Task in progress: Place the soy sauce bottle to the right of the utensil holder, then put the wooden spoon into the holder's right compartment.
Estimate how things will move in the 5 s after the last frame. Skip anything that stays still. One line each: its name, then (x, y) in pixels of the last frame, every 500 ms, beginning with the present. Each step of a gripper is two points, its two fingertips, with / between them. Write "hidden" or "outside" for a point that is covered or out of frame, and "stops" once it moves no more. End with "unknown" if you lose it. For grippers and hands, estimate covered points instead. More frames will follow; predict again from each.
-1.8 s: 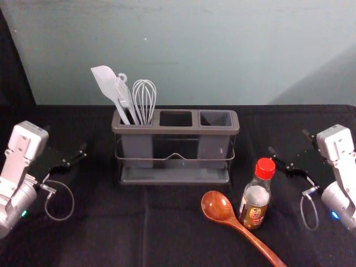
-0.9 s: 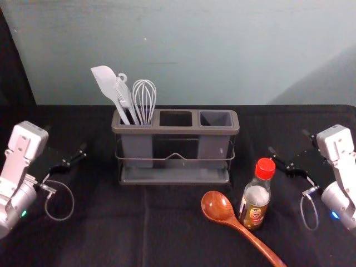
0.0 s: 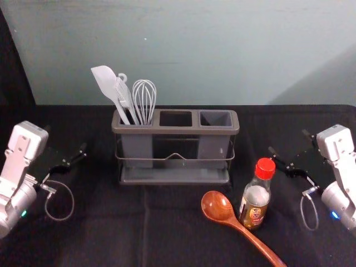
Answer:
soy sauce bottle with red cap: (256, 196) (255, 195) (254, 195) (254, 195) (254, 195) (254, 195) (255, 195) (266, 184) (268, 157) (261, 152) (255, 147)
robot's right gripper: (270, 150)/(302, 132) (285, 162)/(319, 143) (285, 190)/(317, 165) (262, 189)/(291, 164) (243, 175)/(274, 154) (241, 172)/(269, 153) (250, 167)/(264, 157) (261, 156)/(273, 148) (263, 128)/(274, 121) (256, 119)/(266, 113) (250, 117)/(261, 111)

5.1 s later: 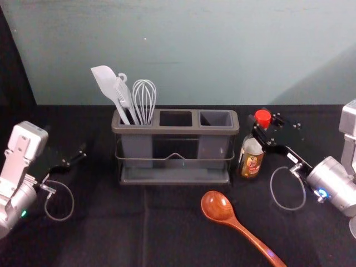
robot's right gripper: (249, 117)/(260, 111) (248, 116)/(258, 110) (245, 117)/(259, 109) (253, 110)/(282, 94) (219, 174)/(250, 156) (208, 188)/(238, 170) (208, 189)/(238, 171) (205, 214)/(236, 192) (205, 222)/(235, 199) (201, 217)/(229, 197) (199, 213)/(227, 194)

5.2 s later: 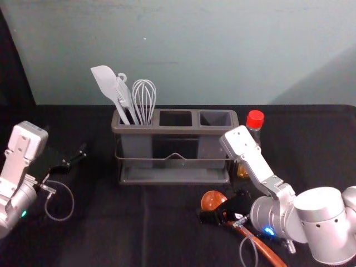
wooden spoon: (240, 226) (240, 227) (239, 228) (238, 227) (238, 214) (243, 180) (251, 157) (251, 157) (247, 148) (228, 103) (216, 58)
robot's right gripper: (199, 213)/(227, 195) (198, 214)/(226, 195) (199, 215)/(226, 196) (200, 214)/(225, 198) (202, 202)/(227, 186) (207, 155)/(236, 135) (222, 135)/(255, 116) (221, 136)/(254, 116) (218, 129)/(250, 110) (198, 76)/(228, 58) (187, 33)/(216, 17)

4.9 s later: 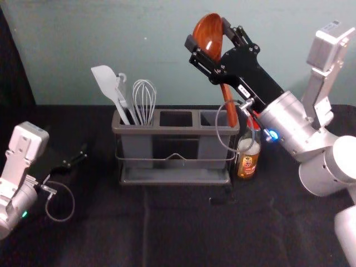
wooden spoon: (216, 61) (215, 50) (214, 57) (213, 75) (213, 97) (214, 108) (214, 115) (210, 117) (209, 117) (207, 117) (205, 116)
robot's right gripper: (187, 38)/(217, 21) (191, 24)/(221, 10) (190, 30)/(218, 18) (192, 51)/(220, 39) (198, 76)/(224, 65) (199, 82)/(225, 72) (199, 83)/(229, 72) (201, 82)/(232, 72) (201, 80)/(232, 70) (236, 58)/(269, 48) (289, 59)/(326, 52)

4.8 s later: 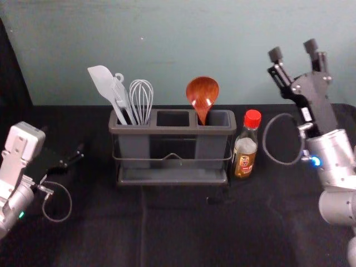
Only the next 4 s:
robot's right gripper: (279, 50)/(314, 41) (292, 88)/(327, 83) (284, 115)/(317, 110) (281, 117)/(313, 112) stops

